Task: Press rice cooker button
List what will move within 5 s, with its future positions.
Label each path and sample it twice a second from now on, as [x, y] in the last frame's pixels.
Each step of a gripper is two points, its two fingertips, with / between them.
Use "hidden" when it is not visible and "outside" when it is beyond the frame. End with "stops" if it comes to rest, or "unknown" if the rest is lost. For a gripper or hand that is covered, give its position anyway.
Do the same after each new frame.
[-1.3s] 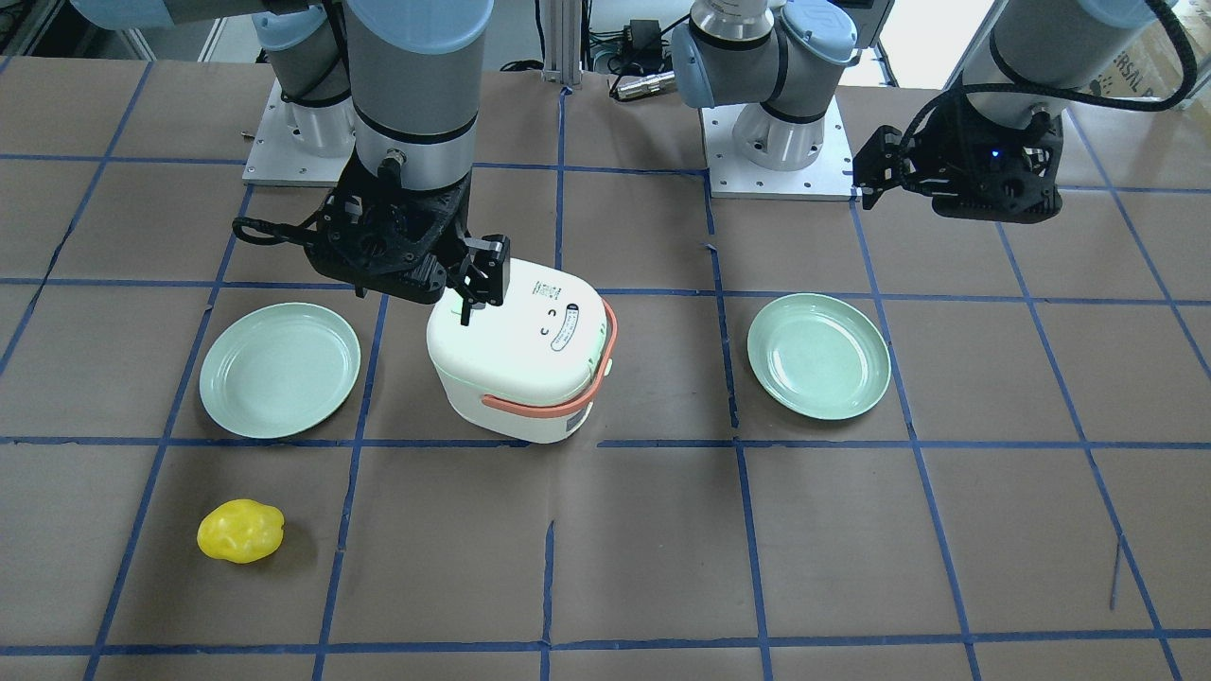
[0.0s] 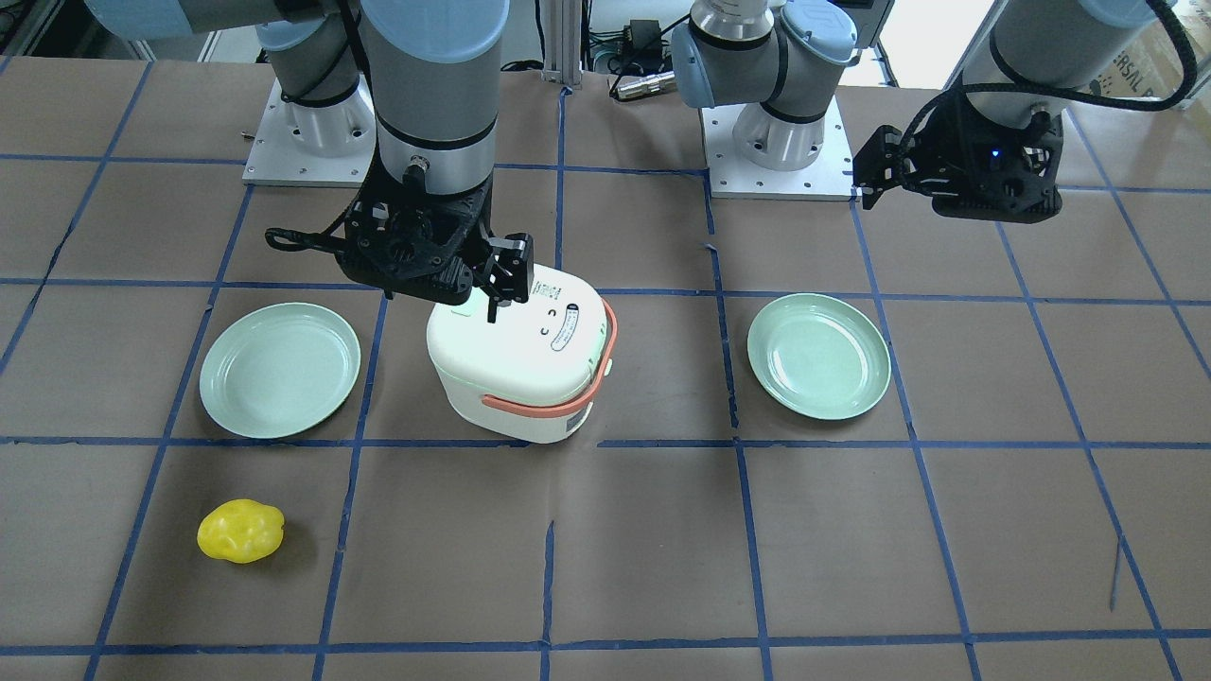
white rice cooker lid: [518, 331] [518, 331] [518, 331] [518, 331] [518, 331] [518, 331] [518, 331] [518, 331] [518, 320] [533, 312] [557, 305]
robot's right gripper: [483, 317]/[392, 293] [513, 313]/[428, 294] [498, 292]/[468, 288] [476, 285]/[464, 285] [470, 301]/[455, 300] [465, 294]/[456, 293] [463, 290]/[457, 290] [464, 292]/[457, 292] [459, 284]/[447, 283] [403, 304]/[350, 298] [371, 304]/[271, 296]

